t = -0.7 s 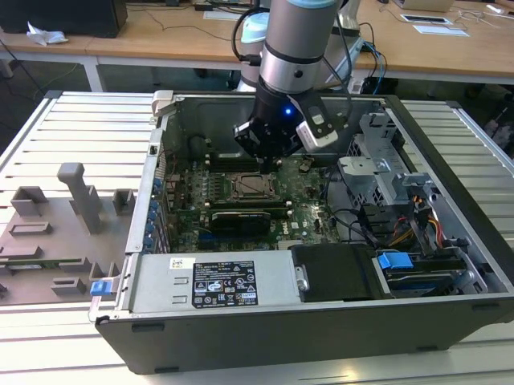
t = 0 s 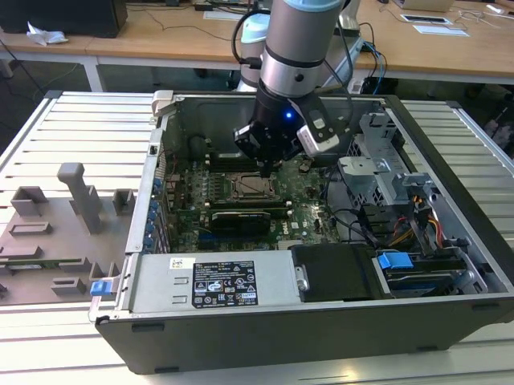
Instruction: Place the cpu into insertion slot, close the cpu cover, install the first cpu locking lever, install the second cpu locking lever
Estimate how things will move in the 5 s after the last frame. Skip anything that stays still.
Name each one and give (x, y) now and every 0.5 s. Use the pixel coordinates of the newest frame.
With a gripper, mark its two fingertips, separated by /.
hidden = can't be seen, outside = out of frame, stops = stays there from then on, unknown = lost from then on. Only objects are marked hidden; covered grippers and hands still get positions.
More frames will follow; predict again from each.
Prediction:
gripper: (265, 175)/(265, 175) (265, 178)/(265, 178) (265, 180)/(265, 180) (265, 182)/(265, 182) (263, 186)/(263, 186) (252, 188)/(252, 188) (245, 191)/(245, 191) (242, 195)/(241, 195) (240, 199)/(239, 199) (234, 199)/(234, 199) (230, 200)/(230, 200)

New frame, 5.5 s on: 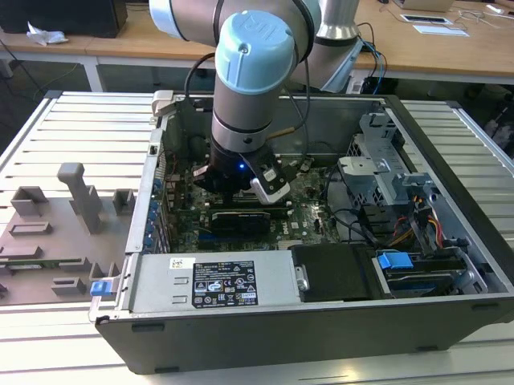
gripper: (228, 200)/(228, 200) (228, 198)/(228, 198) (228, 198)/(228, 198) (228, 198)/(228, 198) (228, 198)/(228, 198) (228, 198)/(228, 198) (231, 195)/(230, 195) (240, 193)/(240, 193) (247, 195)/(247, 195) (249, 197)/(249, 197) (252, 190)/(252, 190)

